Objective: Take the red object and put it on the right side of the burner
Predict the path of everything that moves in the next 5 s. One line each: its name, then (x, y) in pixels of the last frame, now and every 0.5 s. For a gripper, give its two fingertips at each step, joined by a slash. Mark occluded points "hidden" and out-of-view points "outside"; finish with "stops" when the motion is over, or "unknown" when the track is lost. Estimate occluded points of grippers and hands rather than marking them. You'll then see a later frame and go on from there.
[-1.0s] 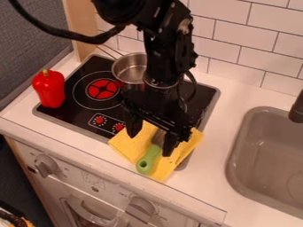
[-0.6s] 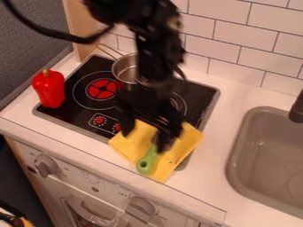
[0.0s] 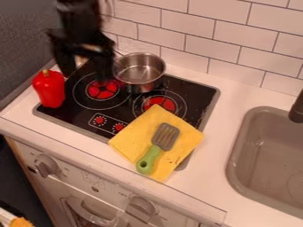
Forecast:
red bell pepper: (49, 89) (49, 89) (49, 89) (49, 89) (48, 88) (55, 85) (99, 66) (185, 61) (197, 74) (191, 85) (192, 86)
black robot gripper: (67, 76)/(104, 84) (37, 64)/(70, 71) (23, 69)/(56, 76) (21, 76)/(53, 83) (26, 79)/(46, 83) (41, 77)/(48, 78) (86, 58)/(92, 60) (173, 52)/(180, 53) (187, 64)/(193, 66) (181, 76)/(188, 78) (178, 70)/(193, 76)

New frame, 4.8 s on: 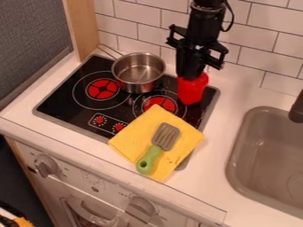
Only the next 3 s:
black robot gripper: (183, 78)/(190, 80) (172, 58)/(198, 71) (162, 71)/(194, 84) (159, 80)/(191, 93) stops

